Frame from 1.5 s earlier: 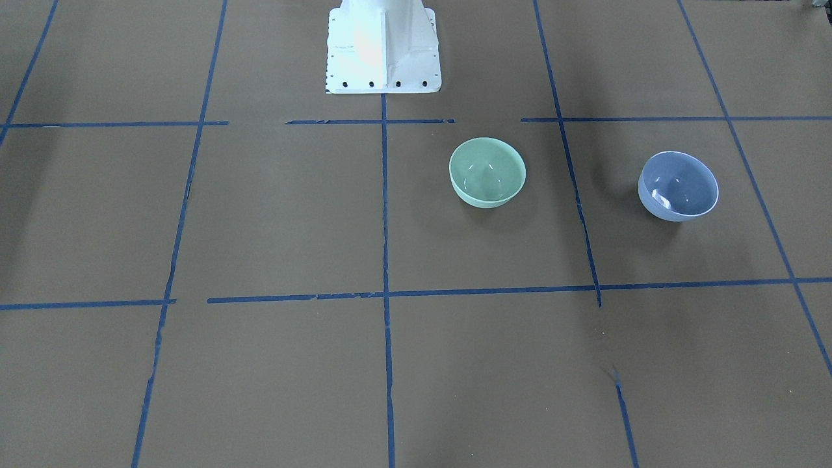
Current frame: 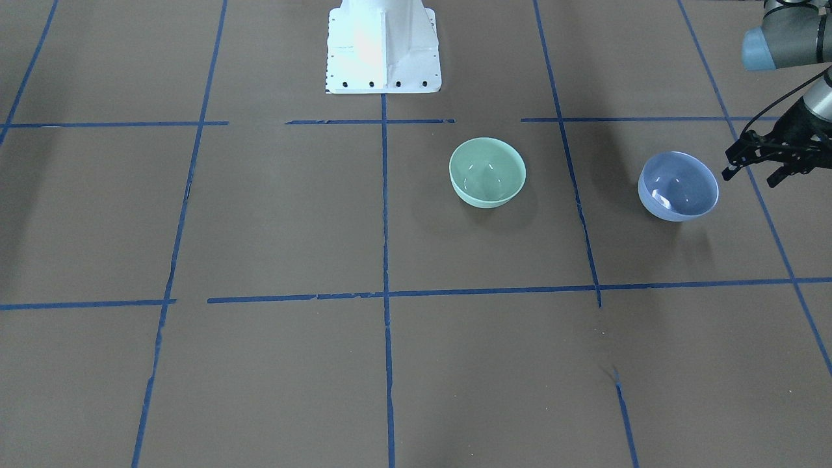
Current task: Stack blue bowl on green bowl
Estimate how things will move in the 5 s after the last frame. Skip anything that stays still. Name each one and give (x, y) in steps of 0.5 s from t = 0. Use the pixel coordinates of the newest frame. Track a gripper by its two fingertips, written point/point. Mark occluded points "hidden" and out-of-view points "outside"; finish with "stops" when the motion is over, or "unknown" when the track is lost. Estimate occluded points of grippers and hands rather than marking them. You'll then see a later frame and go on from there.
blue bowl: (677, 186) (677, 186) (663, 180) (620, 161) (577, 143) (534, 150) (492, 162) stops
robot's left gripper: (768, 186)/(725, 179) (734, 191)/(699, 186) (713, 189)/(708, 188) (695, 168)/(694, 167) (626, 143)/(624, 143) (539, 142)/(537, 142) (522, 156)/(520, 156) (520, 158)/(518, 158) (525, 155)/(511, 157) (604, 155)/(559, 151) (786, 166)/(733, 153)

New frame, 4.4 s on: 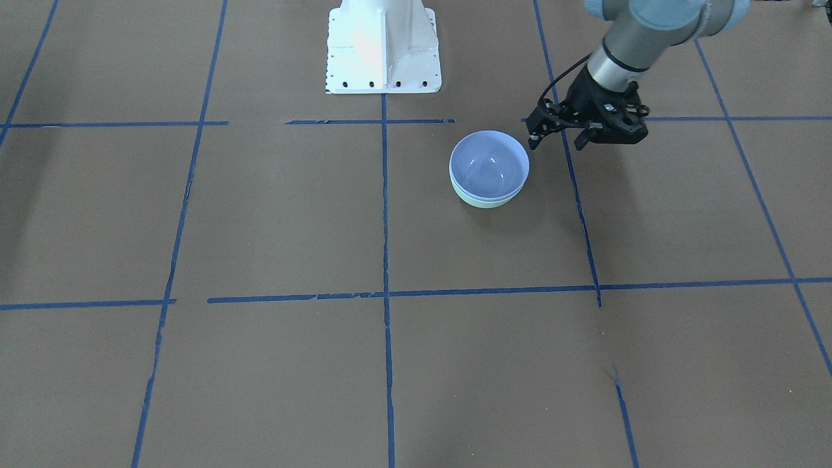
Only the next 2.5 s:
robot's left gripper: (579, 151)/(536, 149) (754, 168)/(702, 155) outside outside outside outside

